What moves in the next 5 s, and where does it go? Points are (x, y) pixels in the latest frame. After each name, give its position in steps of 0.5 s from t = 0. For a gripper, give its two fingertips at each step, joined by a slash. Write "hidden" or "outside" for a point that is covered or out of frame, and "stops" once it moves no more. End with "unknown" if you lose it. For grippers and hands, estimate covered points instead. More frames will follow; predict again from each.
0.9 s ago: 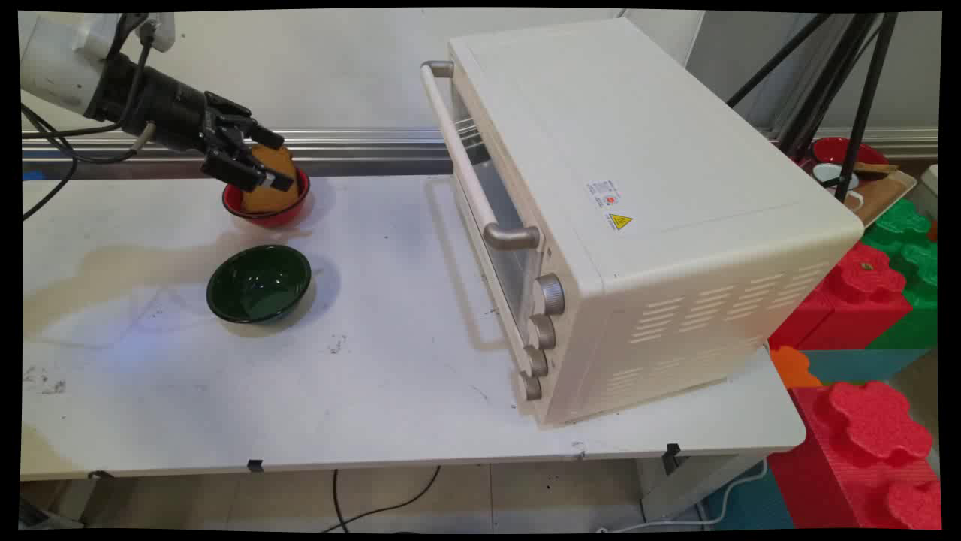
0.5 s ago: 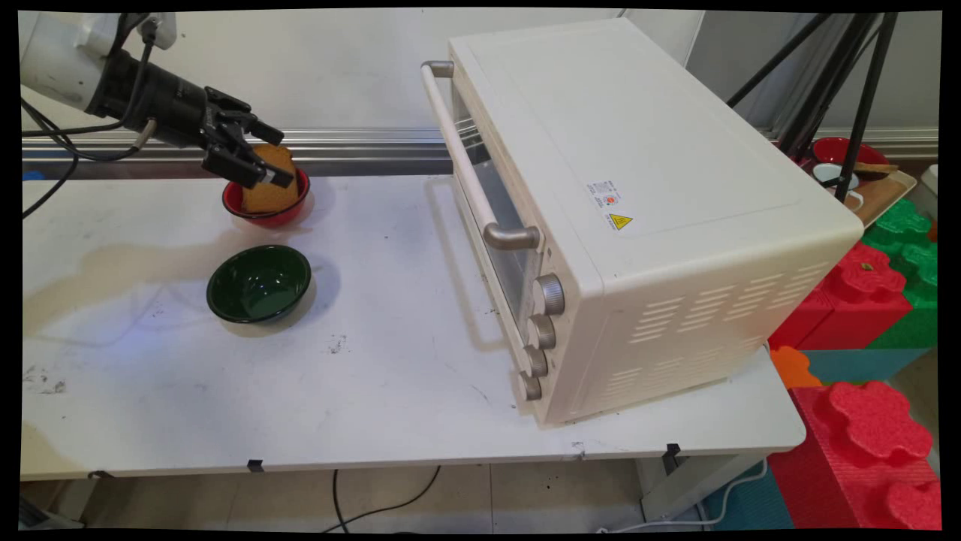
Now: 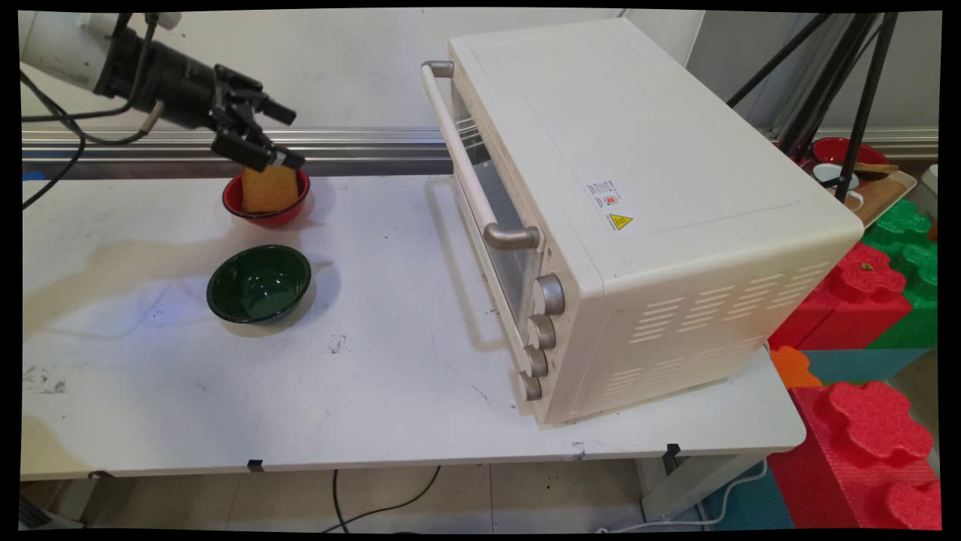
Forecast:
black two-finger gripper: (302, 162)/(293, 119) (341, 121)/(334, 74) (391, 95)/(382, 49) (439, 91)/(427, 48) (455, 106)/(441, 63) (467, 117)/(451, 79) (468, 117)/(451, 96) (472, 125)/(468, 115) (483, 134)/(478, 125) (485, 154)/(482, 145) (464, 164)/(461, 155)

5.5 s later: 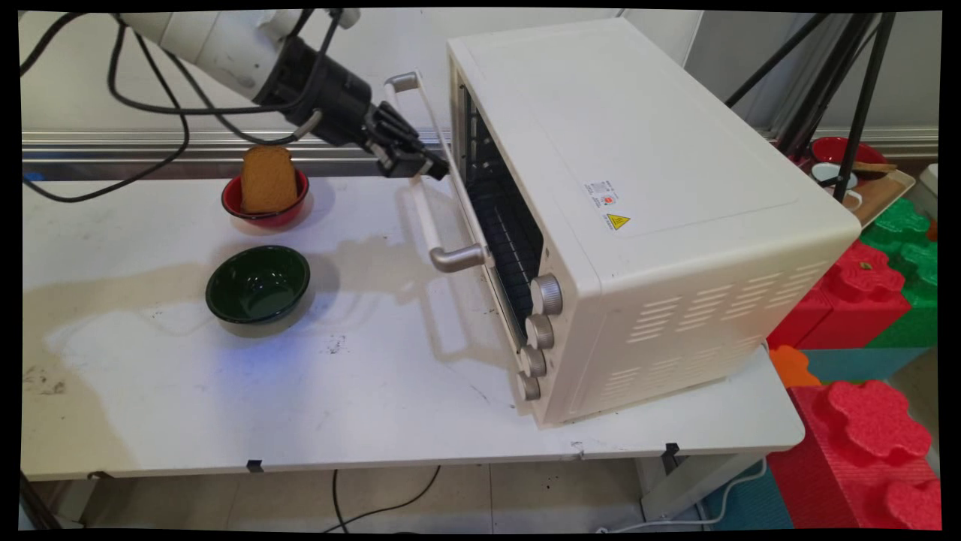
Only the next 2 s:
glass oven door with handle: (461, 212) (442, 222) (429, 234) (419, 248) (408, 261)
black two-finger gripper: (444, 173)/(441, 164) (406, 195)/(403, 186) (379, 220)/(376, 210) (358, 245)/(355, 235) (336, 270)/(333, 260)

